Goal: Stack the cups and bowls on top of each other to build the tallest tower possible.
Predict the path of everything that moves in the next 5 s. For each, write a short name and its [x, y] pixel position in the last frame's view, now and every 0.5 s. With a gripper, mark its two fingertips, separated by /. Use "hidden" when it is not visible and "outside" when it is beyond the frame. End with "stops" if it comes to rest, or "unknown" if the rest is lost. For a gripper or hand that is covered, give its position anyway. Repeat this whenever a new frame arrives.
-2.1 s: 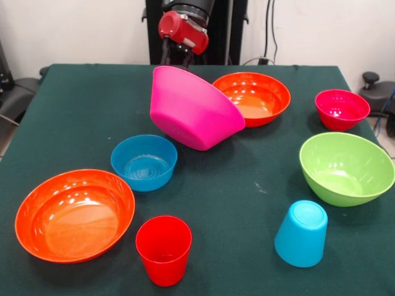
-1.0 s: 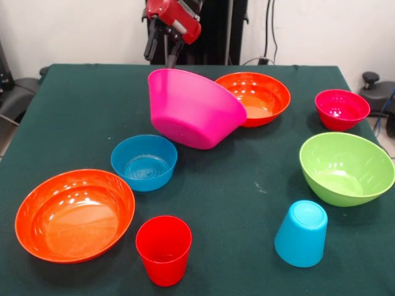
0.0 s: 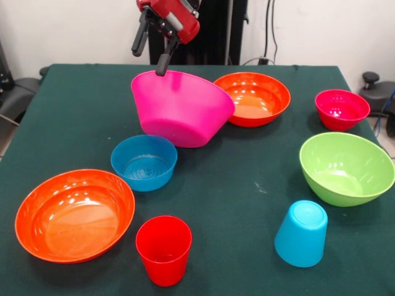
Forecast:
gripper: [161, 72]/[144, 57] [158, 71]/[141, 55] [165, 65]/[149, 52] [173, 63]/[160, 50] [176, 64]/[163, 52] [177, 72]/[165, 61] [178, 76]/[166, 67] [175, 72]/[164, 64] [175, 69]/[164, 60] [177, 68]/[166, 60] [178, 65]/[167, 57]

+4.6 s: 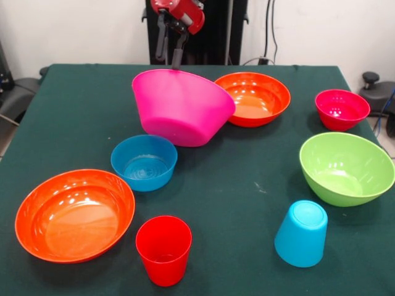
gripper: [177, 67]/[166, 60] [178, 65]/[167, 57] [180, 67]/[170, 60] [182, 72]/[173, 67] [178, 74]/[169, 69] [181, 77]/[172, 70] [178, 79]/[169, 72] [178, 81]/[169, 74] [179, 82]/[170, 75] [176, 83]/[166, 75] [176, 86]/[168, 79]

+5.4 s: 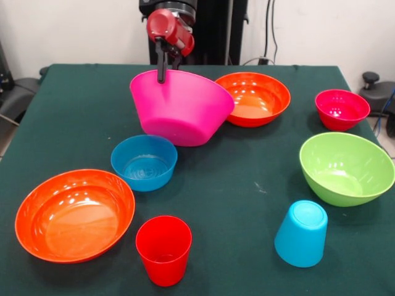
large pink bowl: [181, 107] [181, 107] [182, 107] [185, 106] [178, 102] [159, 94] [186, 90] [219, 80] [221, 76] [205, 83] [185, 97]
purple bowl: hidden hidden hidden hidden hidden hidden hidden hidden [229, 68] [214, 73] [195, 85]
yellow cup: hidden hidden hidden hidden hidden [163, 91] hidden hidden [212, 59] [199, 64] [177, 75]
gripper: [175, 88]/[166, 82] [179, 93]/[168, 88] [177, 90]/[174, 89] [176, 89]/[176, 89] [170, 89]/[170, 89] [132, 82]/[132, 82] [166, 79]/[166, 79] [198, 74]/[198, 74] [199, 75]/[199, 75] [177, 85]/[177, 85] [146, 99]/[146, 99]

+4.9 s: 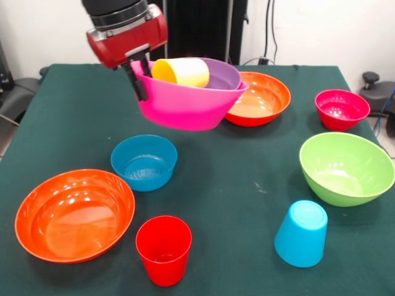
large pink bowl: [188, 94] [172, 106] [162, 119] [155, 122] [163, 108] [193, 76] [223, 65] [248, 71] [255, 72] [247, 68] [245, 72]
purple bowl: [198, 83] [182, 93] [172, 107] [166, 110] [174, 96] [201, 63] [229, 52] [251, 60] [258, 63] [252, 60] [249, 65]
yellow cup: [181, 73] [164, 84] [154, 98] [147, 101] [156, 87] [182, 55] [208, 45] [231, 53] [240, 54] [237, 50] [237, 55]
gripper: [152, 96]/[152, 96] [134, 110]/[134, 110] [126, 125]/[126, 125] [121, 131]/[121, 131] [128, 110]/[128, 110] [171, 75]/[171, 75] [211, 66]/[211, 66] [243, 72]/[243, 72] [254, 74]/[254, 74] [236, 69]/[236, 69] [229, 74]/[229, 74]

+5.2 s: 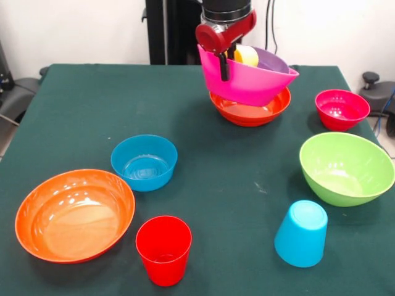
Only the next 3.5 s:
large pink bowl: [246, 76] [248, 78] [243, 78] [241, 78] [246, 75] [250, 83] [252, 89] [252, 89]
purple bowl: [250, 69] [252, 72] [246, 71] [245, 69] [248, 67] [251, 80] [251, 89] [251, 89]
yellow cup: [238, 59] [255, 70] [256, 74] [254, 73] [258, 70] [260, 83] [260, 92] [260, 92]
gripper: [232, 77]/[232, 77] [233, 79]/[233, 79] [224, 79]/[224, 79] [221, 79]/[221, 79] [228, 75]/[228, 75] [242, 69]/[229, 79] [239, 60]/[223, 70] [236, 47]/[217, 56]

